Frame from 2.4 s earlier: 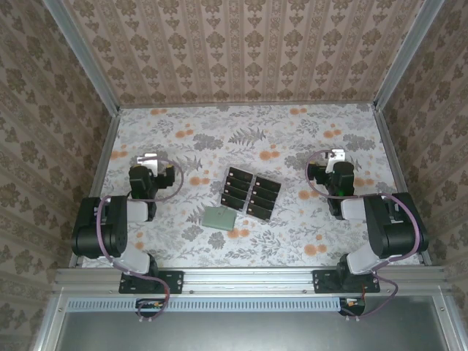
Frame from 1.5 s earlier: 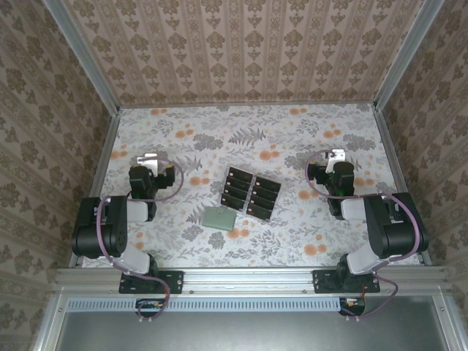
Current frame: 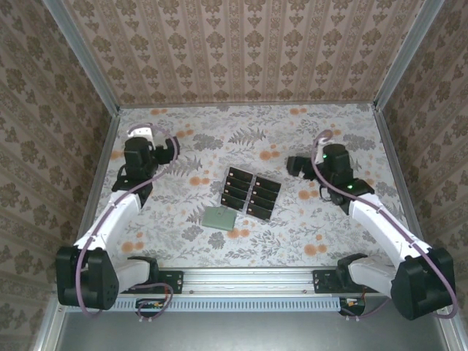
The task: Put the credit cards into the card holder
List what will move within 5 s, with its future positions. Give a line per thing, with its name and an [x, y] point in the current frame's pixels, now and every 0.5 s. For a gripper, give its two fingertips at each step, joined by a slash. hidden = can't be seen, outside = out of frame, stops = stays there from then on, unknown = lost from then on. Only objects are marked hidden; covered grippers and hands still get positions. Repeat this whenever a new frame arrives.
clear rack of black cards: [251, 193] [251, 193] [251, 193] [260, 190] [276, 185] [283, 181] stops
robot's left gripper: [145, 144]/[171, 139] [195, 169]/[217, 165] [217, 168]/[237, 162] [231, 165]/[250, 158] [258, 152]/[277, 146] [273, 144]/[291, 139] [240, 134]/[257, 127] [182, 149]/[201, 137] [156, 168]/[175, 152] [155, 173]/[173, 157] [156, 173]/[174, 157]
robot's right gripper: [292, 160]/[316, 161] [272, 204]/[297, 198] [271, 210]/[296, 206] [275, 203]/[301, 203] [288, 200]/[314, 206] [294, 198]/[319, 206] [290, 189]/[314, 194] [244, 201]/[261, 191] [218, 217]/[226, 205] [215, 218]/[223, 207] [221, 212]/[222, 210]

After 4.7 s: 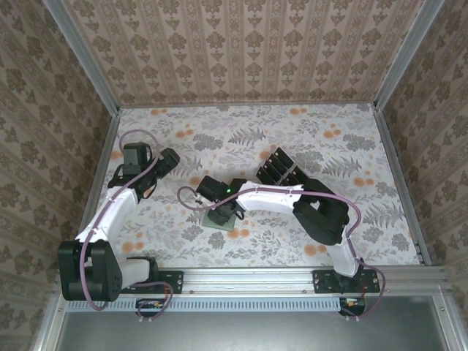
green card holder: [219, 218] [224, 209] [228, 197] [229, 189] [229, 184] [229, 182] [227, 183] [226, 184] [224, 184] [224, 184] [226, 189]
robot's left gripper: [156, 173]/[174, 157] [156, 173]/[174, 157] [173, 175]/[191, 161] [192, 178]/[208, 166] [206, 178]/[221, 167] [218, 171]/[221, 169] [219, 171]/[219, 171] [218, 170]/[219, 169] [218, 169]/[219, 169] [217, 170]/[218, 170] [215, 172]/[220, 169]
robot's right gripper: [217, 217]/[222, 209] [224, 208]/[225, 207] [228, 190]/[229, 190] [234, 185]/[235, 185] [229, 179]/[230, 179] [228, 178]/[229, 178] [236, 180]/[237, 180] [233, 182]/[243, 183] [223, 181]/[235, 181] [232, 183]/[233, 183] [241, 184]/[241, 184]

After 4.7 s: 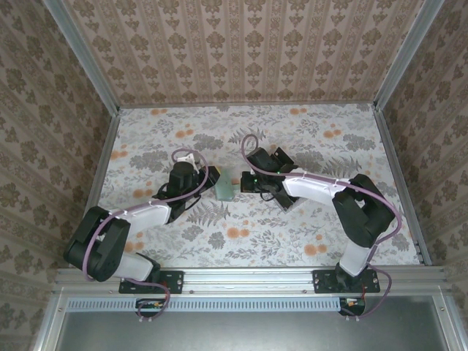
green card holder: [224, 184] [227, 192] [226, 195] [225, 197] [224, 200] [221, 205] [220, 206] stops
robot's left gripper: [217, 170]/[218, 170] [211, 177]/[221, 171] [207, 183]/[220, 178] [209, 184]/[223, 180] [209, 187]/[221, 183] [199, 199]/[209, 196] [194, 206]/[204, 202] [188, 203]/[203, 199] [186, 204]/[202, 201] stops
robot's right gripper: [243, 185]/[243, 185] [238, 185]/[238, 185] [234, 187]/[234, 187] [232, 186]/[233, 186] [233, 187]/[234, 187] [246, 199]/[246, 199] [250, 203]/[257, 204] [232, 192]/[242, 193] [225, 201]/[234, 201] stops

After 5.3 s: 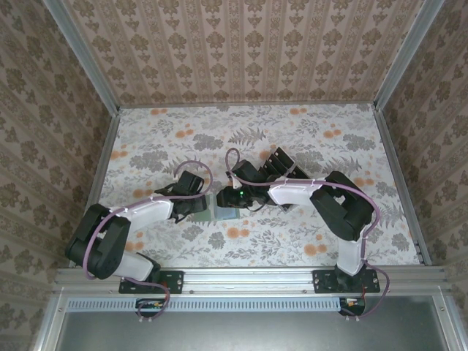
robot's left gripper: [186, 204]/[200, 202] [184, 202]/[198, 199] [170, 199]/[185, 193] [175, 199]/[189, 193] [188, 200]/[203, 196] [187, 207]/[202, 203] stops
robot's right gripper: [218, 203]/[226, 203] [210, 198]/[217, 199] [198, 203]/[206, 204] [199, 201]/[207, 201] [219, 191]/[227, 192] [225, 199]/[233, 199] [222, 200]/[232, 200] [223, 202]/[233, 202] [224, 205]/[234, 205] [214, 204]/[223, 205] [208, 205]/[216, 206]

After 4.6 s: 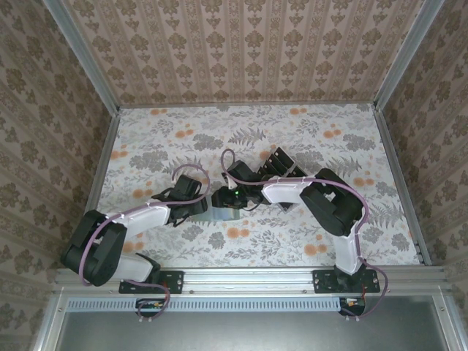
green card holder: [216, 208] [214, 208] [212, 208] [211, 208] [211, 208] [209, 208] [212, 207] [219, 204] [226, 201] stops
robot's right gripper: [213, 204]/[222, 205] [208, 205]/[216, 207] [208, 200]/[217, 201] [217, 203]/[226, 203] [218, 207]/[228, 206] [208, 205]/[218, 206] [203, 203]/[212, 204] [207, 204]/[216, 205] [227, 198]/[236, 197] [230, 191]/[241, 190] [234, 193]/[245, 192]

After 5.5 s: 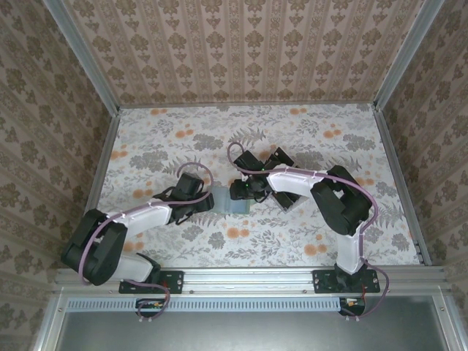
robot's left gripper: [194, 203]/[209, 200] [195, 203]/[210, 201] [195, 203]/[210, 200] [199, 203]/[213, 202] [207, 206]/[221, 206] [207, 205]/[220, 205] [207, 204]/[220, 205] [206, 204]/[220, 205] [195, 198]/[211, 198] [191, 201]/[207, 200] [186, 199]/[206, 196]
robot's right gripper: [234, 196]/[245, 195] [224, 196]/[234, 196] [218, 194]/[227, 196] [216, 192]/[226, 195] [216, 193]/[225, 195] [216, 193]/[226, 195] [221, 193]/[231, 196] [217, 192]/[228, 195] [198, 191]/[208, 193] [196, 195]/[206, 196] [221, 162]/[232, 163]

